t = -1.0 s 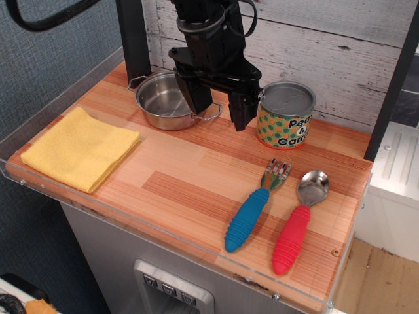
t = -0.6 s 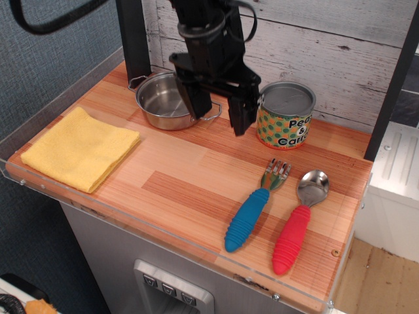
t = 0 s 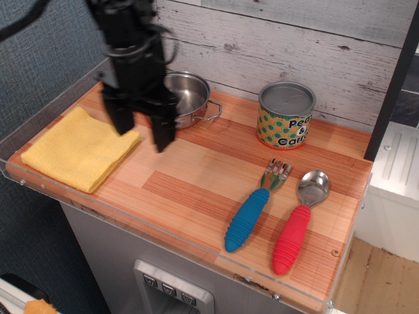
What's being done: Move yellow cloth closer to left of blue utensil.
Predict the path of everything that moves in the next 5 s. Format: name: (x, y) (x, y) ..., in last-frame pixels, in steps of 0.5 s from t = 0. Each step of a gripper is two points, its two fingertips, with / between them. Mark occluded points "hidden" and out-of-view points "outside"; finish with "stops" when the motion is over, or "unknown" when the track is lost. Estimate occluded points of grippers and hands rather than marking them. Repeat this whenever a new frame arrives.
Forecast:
yellow cloth: (81, 150) (81, 150) (81, 150) (82, 150) (85, 148) (101, 153) (126, 160) (151, 167) (167, 171) (174, 174) (178, 176)
black robot gripper: (122, 134)/(161, 152) (73, 139)/(95, 150) (59, 145)/(66, 148) (62, 155)/(69, 158) (67, 155)/(73, 158) (83, 158)/(90, 162) (108, 166)/(115, 169) (133, 173)/(140, 176) (150, 178)/(157, 181) (157, 181)/(164, 184) (158, 177)/(168, 181)

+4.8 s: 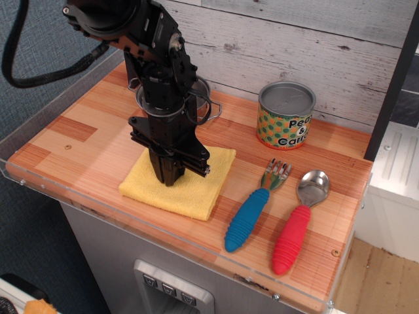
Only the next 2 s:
black robot gripper: (162, 183)/(169, 186) (152, 168)/(167, 174) (150, 140)/(180, 151) (145, 110)/(188, 124) (132, 95)/(175, 107)

